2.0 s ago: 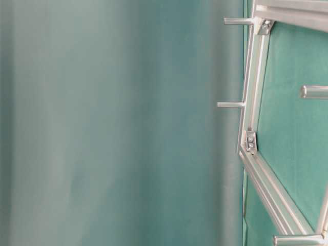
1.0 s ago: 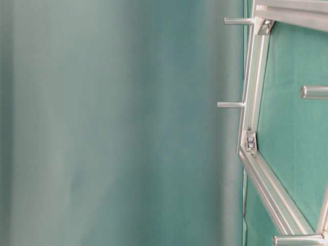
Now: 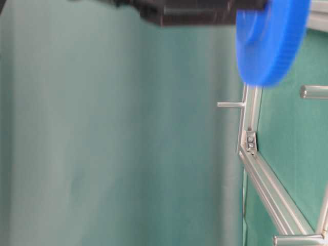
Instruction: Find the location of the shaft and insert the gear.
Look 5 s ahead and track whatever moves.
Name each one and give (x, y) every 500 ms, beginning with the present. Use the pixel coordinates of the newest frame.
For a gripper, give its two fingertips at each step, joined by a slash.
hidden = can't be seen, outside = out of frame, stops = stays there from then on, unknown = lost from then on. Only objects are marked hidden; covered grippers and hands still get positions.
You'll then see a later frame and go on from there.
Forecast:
large blue plastic gear: (273, 30) (272, 69) (291, 75) (292, 79) (304, 81) (305, 99) (291, 111) (291, 101) (294, 92) (299, 90) (299, 90)
black robot gripper: (266, 4)/(256, 6) (267, 72)/(255, 69) (293, 77)/(278, 75) (294, 83)/(279, 79) (314, 81)/(295, 79) (315, 101)/(297, 98) (293, 116)/(277, 111) (292, 107)/(277, 102) (299, 95)/(282, 92) (309, 92)/(291, 90) (308, 92)/(290, 90)

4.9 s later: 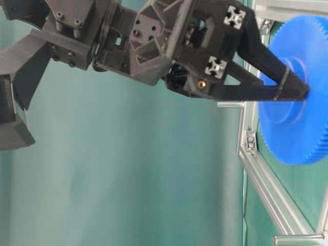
large blue plastic gear: (299, 90) (299, 91) (300, 90) (301, 90) (304, 90) (311, 92) (318, 93) (320, 94) stops
black robot gripper: (309, 92)/(291, 90) (307, 93)/(290, 91) (307, 92)/(291, 90) (307, 91)/(292, 90) (313, 92)/(297, 90) (322, 93)/(310, 91) (327, 93)/(325, 91) (327, 92)/(327, 90) (327, 92)/(327, 90) (287, 88)/(282, 88) (238, 84)/(227, 86)

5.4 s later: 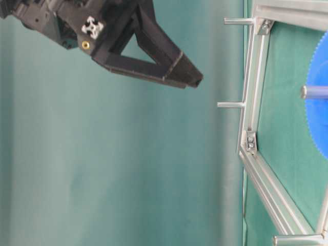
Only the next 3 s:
black robot gripper: (201, 80)/(186, 84) (184, 37)/(173, 51) (154, 4)/(148, 9) outside outside outside outside

